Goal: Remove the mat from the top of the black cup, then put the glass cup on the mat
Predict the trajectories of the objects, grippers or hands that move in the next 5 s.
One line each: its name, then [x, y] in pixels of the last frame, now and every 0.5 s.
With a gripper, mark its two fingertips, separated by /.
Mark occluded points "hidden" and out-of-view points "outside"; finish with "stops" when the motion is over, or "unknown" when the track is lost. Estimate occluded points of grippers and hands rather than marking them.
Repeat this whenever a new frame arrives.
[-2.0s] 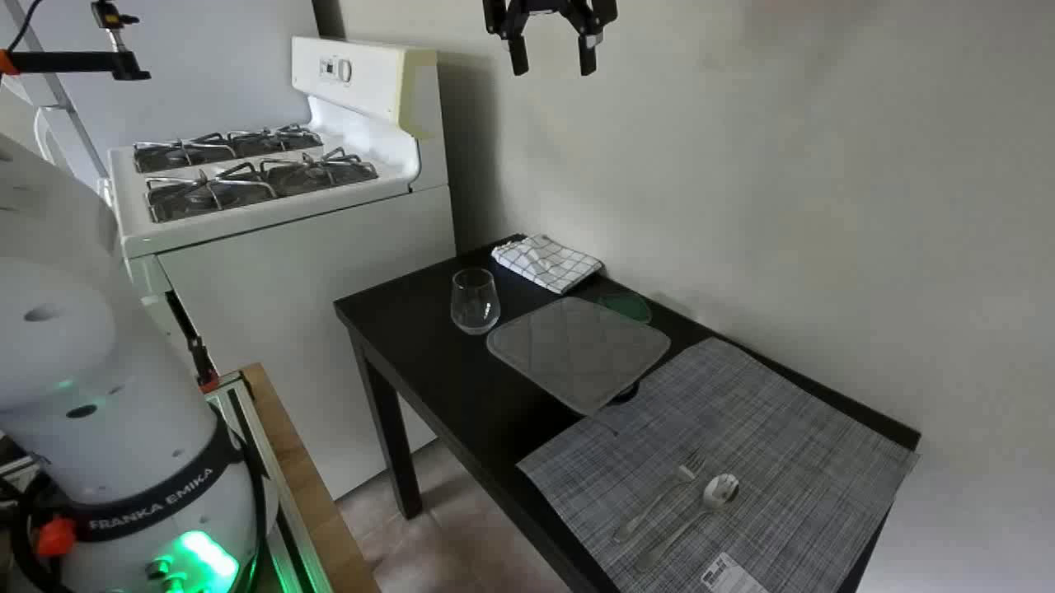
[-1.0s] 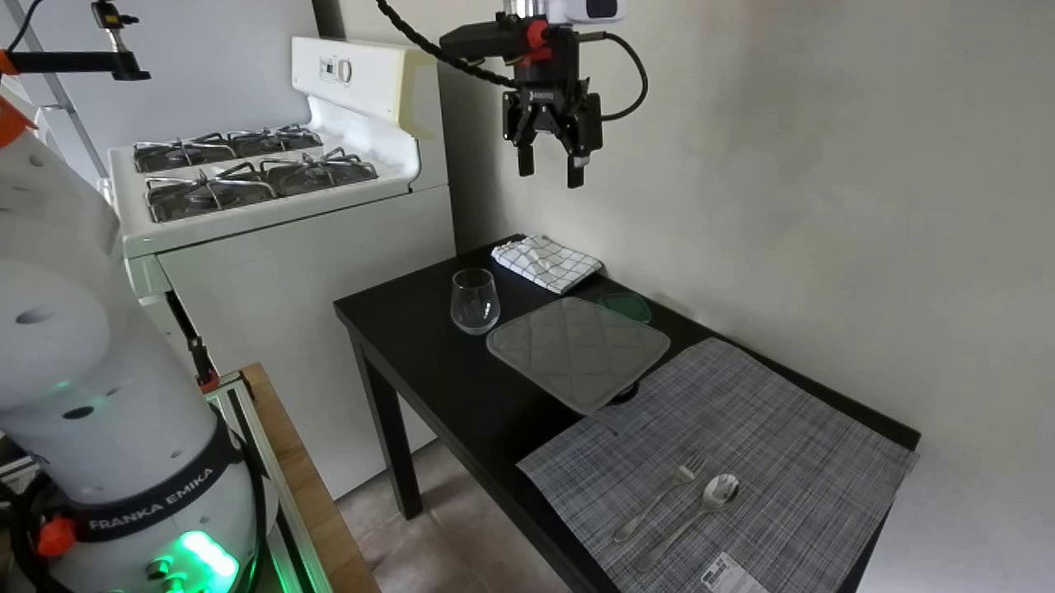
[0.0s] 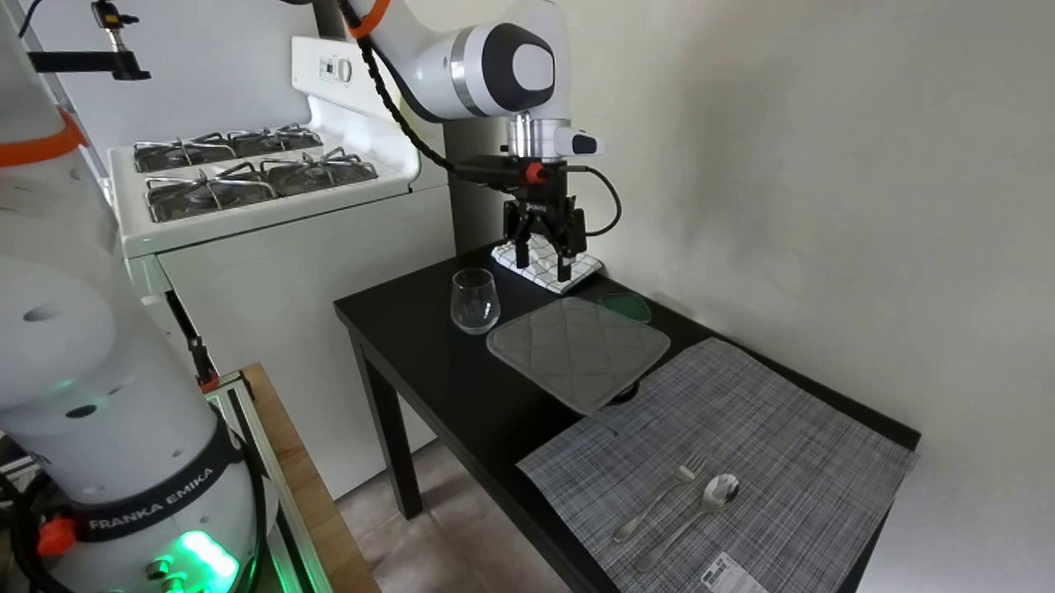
gray quilted mat: [579, 351] [579, 351] [580, 351] [593, 353] [598, 356] [598, 356] [598, 356] [600, 357] [603, 357] [604, 358] [592, 321]
gripper: [565, 280]/[526, 269] [558, 313]/[519, 303] [553, 329]/[525, 323] [544, 328]/[536, 326] [558, 323]/[530, 318] [565, 318]/[527, 313] [573, 317]/[532, 314] [577, 319]/[540, 323] [566, 327]/[554, 328] [570, 321]/[567, 322] [575, 266]/[572, 267]

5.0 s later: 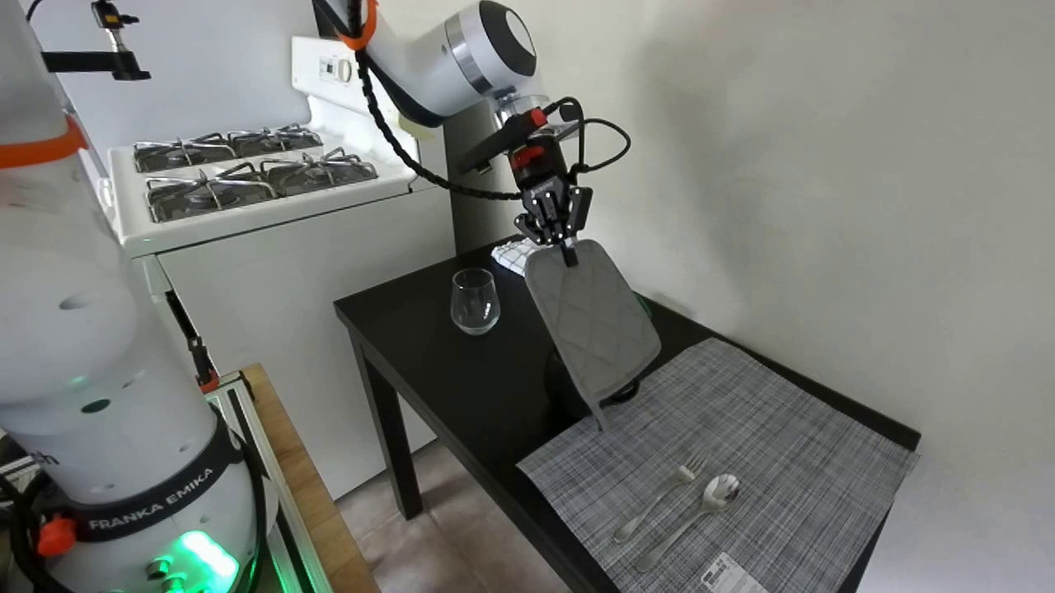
gray quilted mat: [592, 321] [582, 261] [571, 227] [546, 255] [532, 293] [537, 313] [540, 328] [543, 343] stops
gripper: [575, 266]/[572, 267] [562, 217]/[559, 218] [559, 175]/[556, 177] [532, 216]/[529, 217] [522, 249]/[518, 250] [521, 267]/[518, 268] [536, 274]/[517, 276] [552, 256]/[511, 259] [530, 242]/[491, 236] [516, 251]/[473, 245] [512, 273]/[465, 267]

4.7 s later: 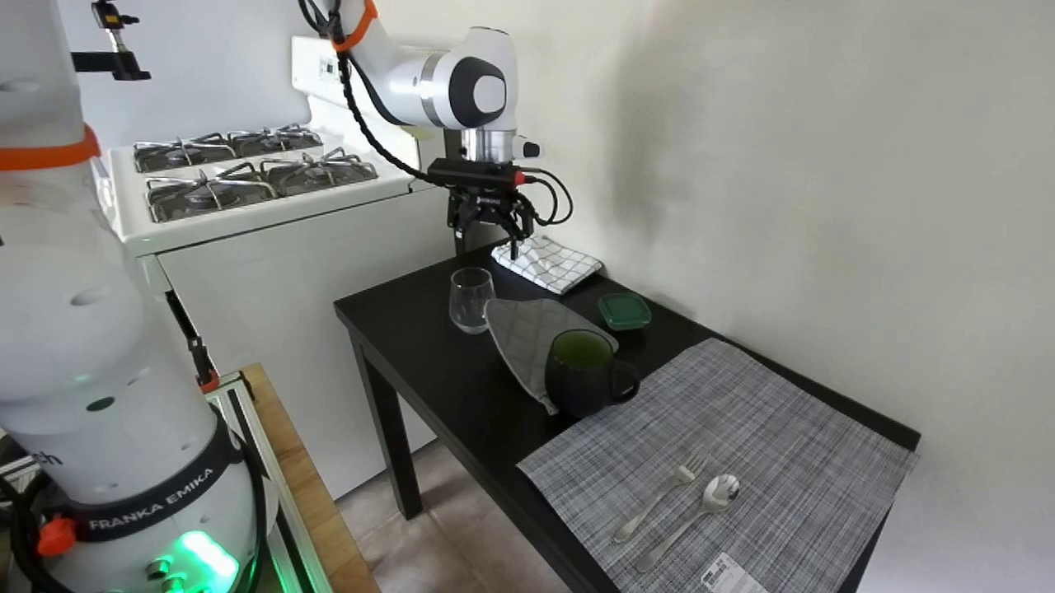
clear glass cup: [473, 300] [473, 300] [473, 300] [471, 301] [467, 298] [471, 263] [492, 264] [520, 292] [535, 310] stops
gripper: [514, 258]/[469, 252] [513, 278]/[466, 273] [510, 288]/[476, 284] [494, 291]/[488, 290] [492, 293]/[490, 292] [493, 259]/[491, 258] [516, 256]/[514, 255] [544, 281]/[542, 280] [557, 297]/[555, 297] stops

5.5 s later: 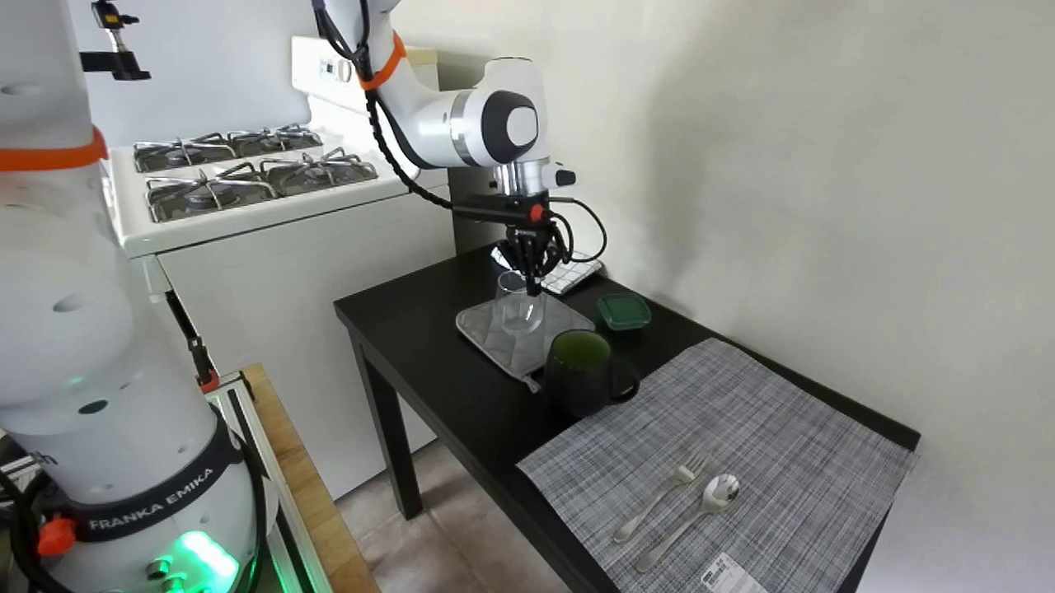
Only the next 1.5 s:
gripper: [537, 294]/[534, 294] [543, 284]/[520, 281] [553, 230]/[512, 225] [540, 198]/[502, 189]

